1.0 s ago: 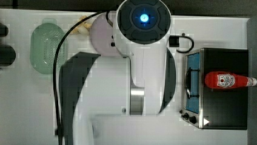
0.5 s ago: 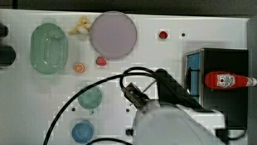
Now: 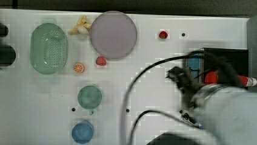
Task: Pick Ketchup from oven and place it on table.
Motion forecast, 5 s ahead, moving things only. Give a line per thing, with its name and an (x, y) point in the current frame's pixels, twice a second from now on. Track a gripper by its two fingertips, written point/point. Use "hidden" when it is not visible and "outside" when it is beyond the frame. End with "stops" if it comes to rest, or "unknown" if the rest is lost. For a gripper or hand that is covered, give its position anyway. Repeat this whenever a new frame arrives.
red ketchup bottle: (230, 81) (230, 81) (230, 81) hidden hidden (238, 74) hidden (198, 38) (152, 39) (134, 52) (138, 72)
gripper: (191, 104)/(174, 78) (224, 104)/(217, 80) (244, 101)/(242, 78) (232, 90)/(231, 69) (218, 91)/(217, 73) (220, 87)/(220, 73) (231, 84)/(228, 68) (211, 73)/(204, 54) (154, 64)/(139, 49) (136, 77)/(124, 68) (139, 91)/(129, 82)

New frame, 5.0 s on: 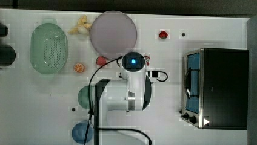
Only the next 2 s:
red ketchup bottle: (138, 71) (142, 75) hidden hidden hidden
gripper: (139, 91)/(129, 82) (143, 91)/(131, 80) (144, 89)/(131, 77) (155, 63)/(138, 44) (159, 73)/(138, 50)

